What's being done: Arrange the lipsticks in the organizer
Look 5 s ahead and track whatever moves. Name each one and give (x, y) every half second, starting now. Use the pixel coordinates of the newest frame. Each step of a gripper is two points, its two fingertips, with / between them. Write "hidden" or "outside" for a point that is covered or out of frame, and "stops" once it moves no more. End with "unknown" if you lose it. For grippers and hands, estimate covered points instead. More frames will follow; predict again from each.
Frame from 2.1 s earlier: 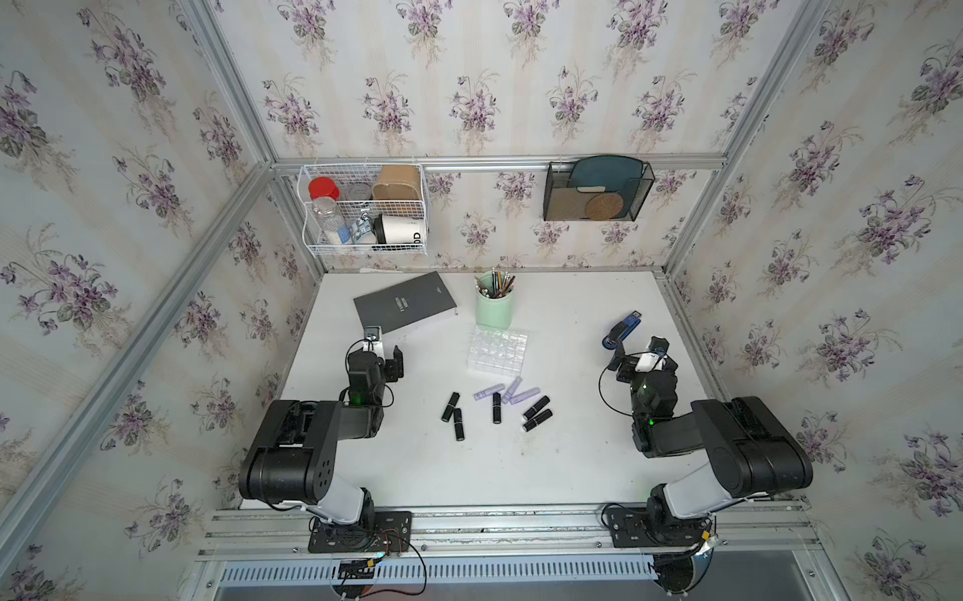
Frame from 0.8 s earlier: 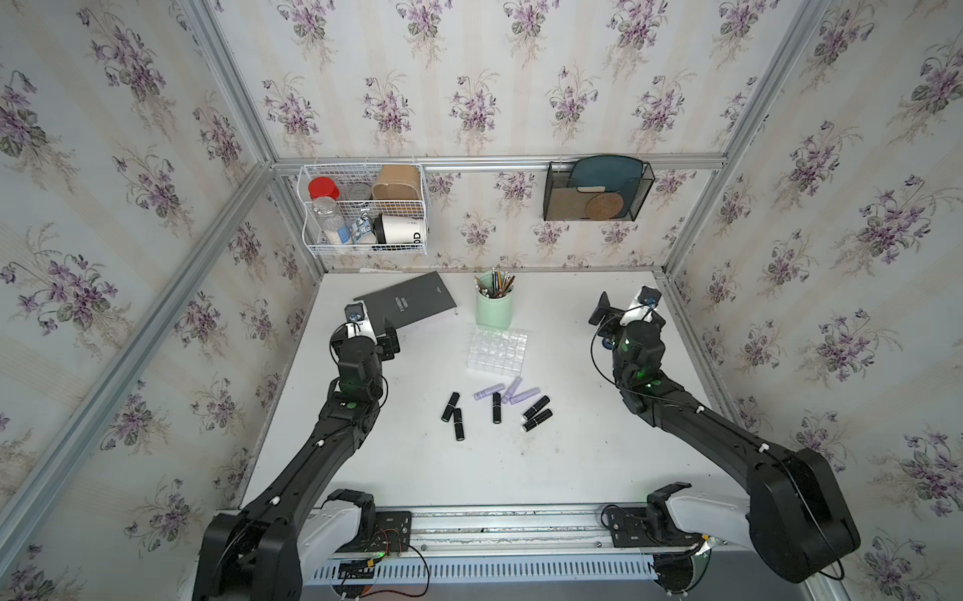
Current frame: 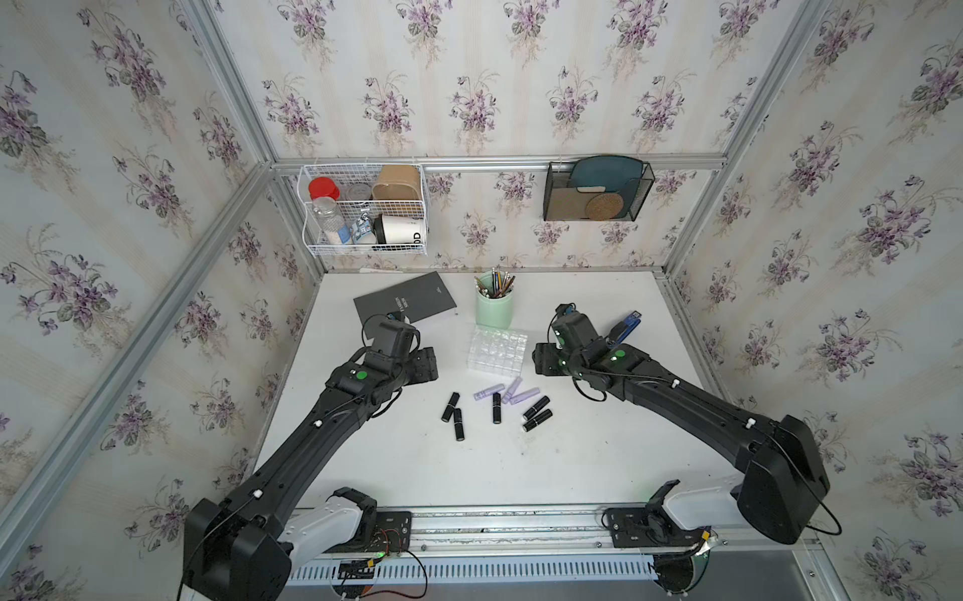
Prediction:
lilac lipstick tube: (487, 392) hidden hidden (487, 392) (487, 392) (487, 392) (487, 392) hidden (491, 370) (496, 361) hidden
left gripper: (423, 353)/(435, 370) (422, 365)/(433, 383) (421, 378)/(431, 397) (445, 380)/(452, 400) (474, 384)/(478, 402) (481, 385)/(485, 400) (481, 386)/(486, 400) (483, 391)/(486, 397) (486, 374)/(491, 379) (490, 367)/(496, 371) (468, 354)/(475, 362)
right gripper: (536, 365)/(543, 347) (501, 391)/(505, 372) (467, 417)/(467, 396) (489, 408)/(490, 388) (519, 395)/(521, 375) (526, 391)/(528, 371) (525, 391)/(527, 371) (525, 391)/(527, 371) (516, 367)/(525, 352) (499, 357)/(505, 349) (490, 345)/(496, 340)

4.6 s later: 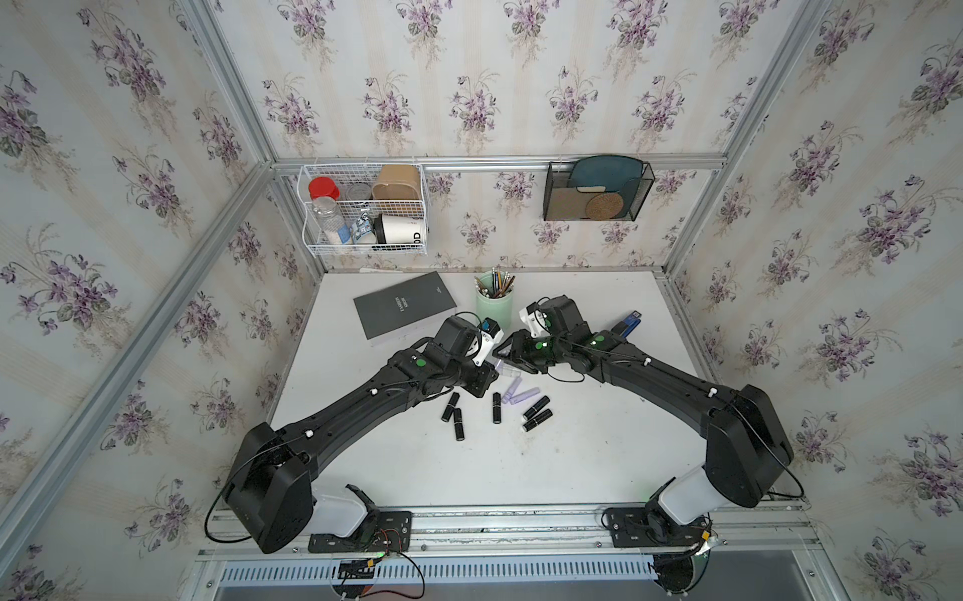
lilac lipstick tube: (497, 359) hidden hidden hidden hidden hidden hidden hidden hidden (480, 331) (480, 331)
left gripper: (491, 365)/(497, 370) (462, 351)/(469, 360) (434, 338)/(442, 350) (430, 339)/(438, 352) (431, 343)/(440, 355) (432, 343)/(441, 355) (434, 343)/(443, 355) (454, 354)/(463, 365) (501, 382)/(510, 392) (504, 388)/(516, 395) (506, 391)/(515, 395)
right gripper: (495, 355)/(501, 349) (489, 343)/(494, 338) (483, 331)/(487, 327) (479, 332)/(484, 327) (477, 334)/(483, 329) (476, 334)/(483, 329) (476, 336)/(484, 328) (495, 347)/(504, 335) (545, 373)/(549, 356) (548, 379)/(551, 362) (548, 380)/(551, 364)

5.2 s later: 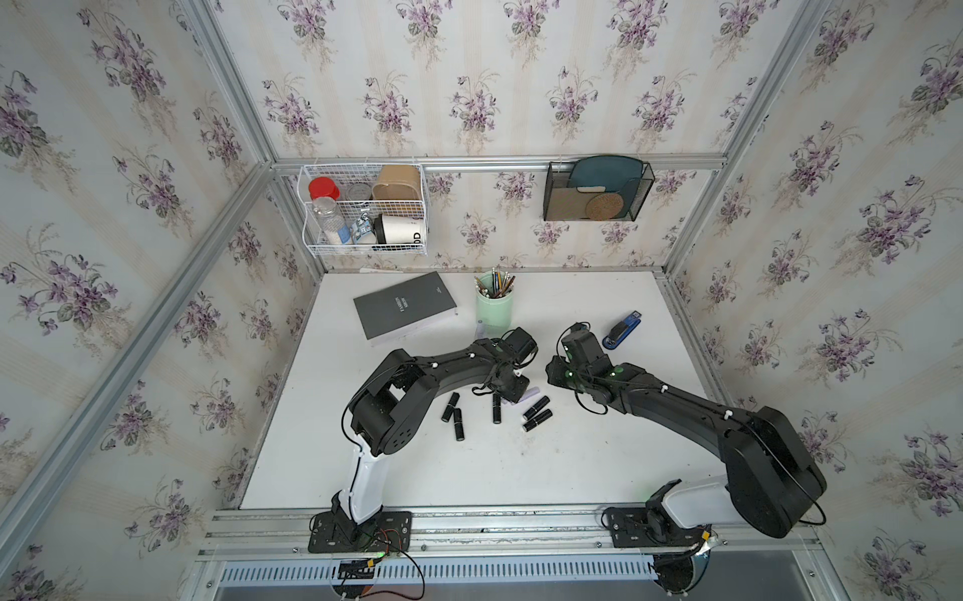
lilac lipstick tube: (512, 389) hidden (515, 352) (513, 352) (511, 341) hidden hidden hidden hidden (489, 331) (489, 331)
left gripper: (507, 391)/(513, 395) (518, 373)/(524, 377) (511, 361)/(517, 366) (510, 358)/(516, 362) (486, 337)/(496, 346) (451, 335)/(460, 348) (429, 338)/(438, 352) (442, 345)/(451, 358) (471, 361)/(479, 375) (500, 378)/(508, 391) (519, 390)/(525, 401)
right gripper: (548, 380)/(551, 364) (548, 362)/(555, 350) (525, 350)/(534, 339) (515, 348)/(520, 341) (513, 331)/(519, 326) (497, 329)/(503, 324) (485, 332)/(491, 328) (496, 340)/(502, 332) (522, 351)/(527, 337) (548, 364)/(553, 346) (564, 376)/(569, 358)

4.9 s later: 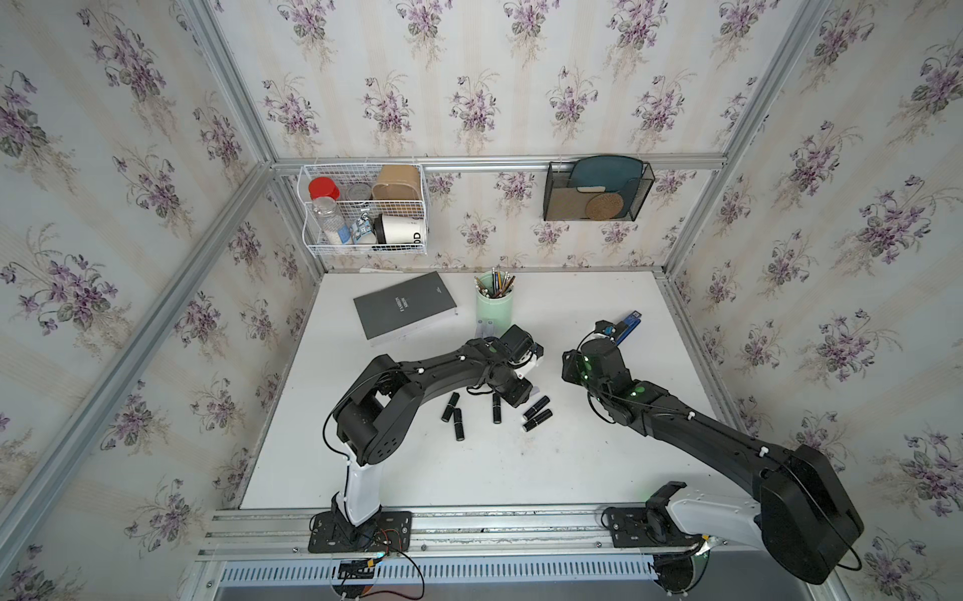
lilac lipstick tube: (525, 395) (525, 395) hidden (510, 360) (513, 357) (515, 353) (514, 351) (509, 342) (502, 337) (498, 337) hidden
left gripper: (519, 389)/(525, 401) (520, 394)/(524, 400) (524, 378)/(528, 382) (503, 366)/(509, 371) (506, 362)/(512, 366) (508, 357)/(515, 362) (503, 352)/(514, 363) (468, 342)/(477, 354) (446, 339)/(454, 351) (442, 343)/(450, 355) (443, 353)/(450, 366)
right gripper: (564, 376)/(569, 358) (564, 376)/(569, 358) (565, 361)/(571, 348) (526, 344)/(537, 334) (519, 343)/(528, 335) (511, 343)/(519, 337) (508, 345)/(514, 339) (507, 334)/(513, 328) (501, 331)/(507, 326) (496, 336)/(502, 331) (497, 343)/(503, 336)

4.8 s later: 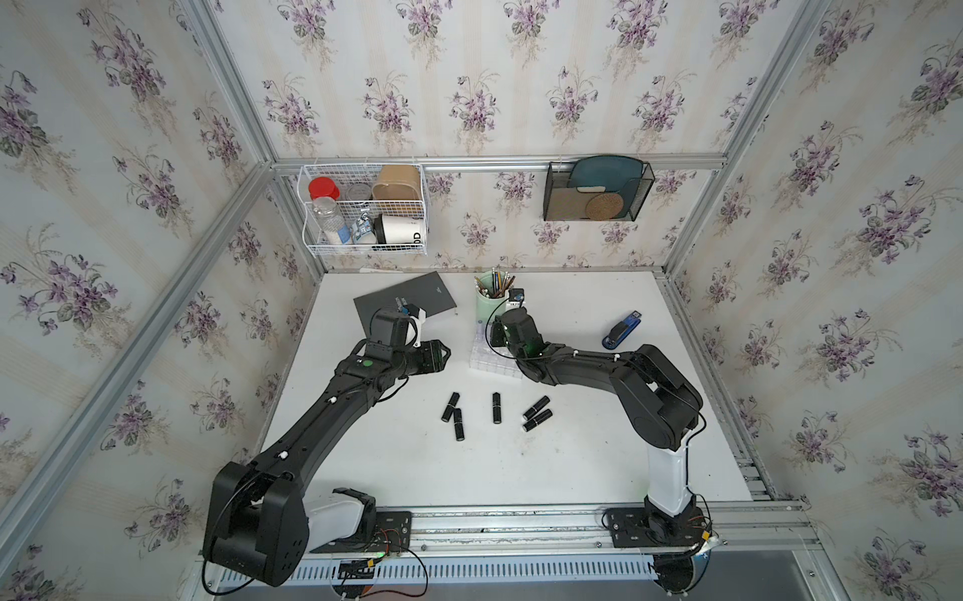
black lipstick: (450, 406) (450, 406) (450, 406) (450, 406) (450, 406) (450, 406) (457, 385) (476, 367) (487, 360) (514, 334) (510, 334)
left gripper: (442, 343)/(450, 355) (443, 364)/(450, 380) (444, 386)/(450, 405) (443, 399)/(452, 414) (443, 405)/(455, 412) (445, 407)/(453, 412) (453, 392)/(460, 396) (472, 374)/(479, 379) (469, 371)/(476, 378) (440, 365)/(449, 377) (438, 371)/(446, 385)
right gripper: (495, 337)/(501, 332) (500, 350)/(505, 340) (505, 363)/(509, 347) (508, 373)/(510, 355) (508, 381)/(510, 363) (507, 383)/(509, 365) (493, 359)/(500, 346) (477, 360)/(484, 350) (484, 355)/(490, 350) (512, 330)/(518, 325) (507, 333)/(514, 329)

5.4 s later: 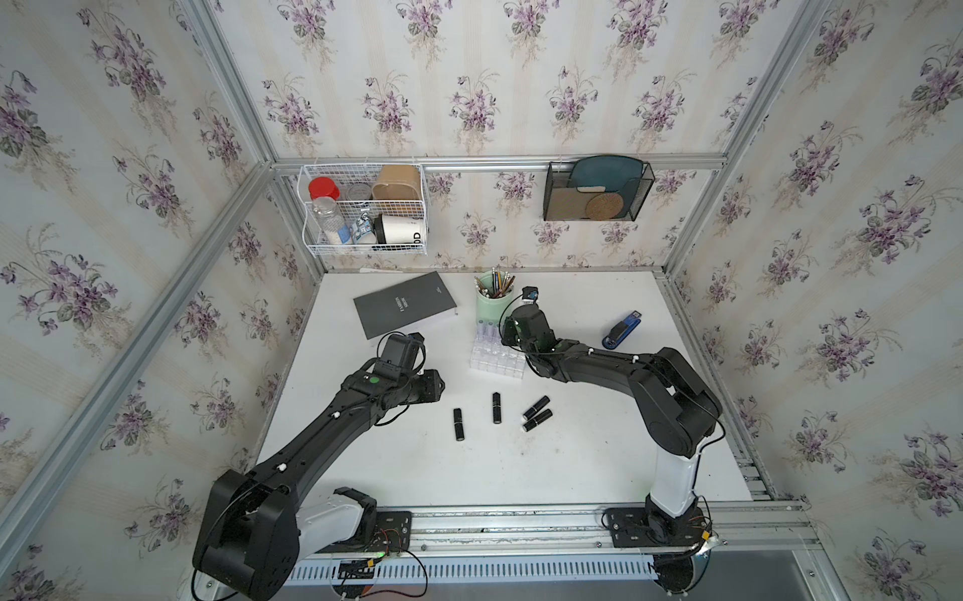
black lipstick: (459, 424) (459, 424) (459, 424) (459, 424) (459, 424) (465, 416) (482, 393) (492, 386) (506, 367) (518, 349) hidden
left gripper: (436, 374)/(444, 389) (445, 391)/(453, 405) (453, 407)/(463, 421) (456, 420)/(468, 430) (454, 427)/(467, 430) (461, 421)/(468, 423) (476, 398)/(484, 402) (485, 390)/(492, 396) (480, 372)/(490, 380) (468, 356)/(479, 366) (459, 360)/(470, 371)
right gripper: (504, 335)/(512, 331) (512, 344)/(517, 335) (519, 353)/(522, 339) (524, 358)/(525, 342) (525, 360)/(525, 343) (518, 362)/(520, 347) (501, 368)/(509, 357) (494, 375)/(501, 368) (503, 362)/(509, 356) (515, 343)/(521, 338) (512, 340)/(519, 335)

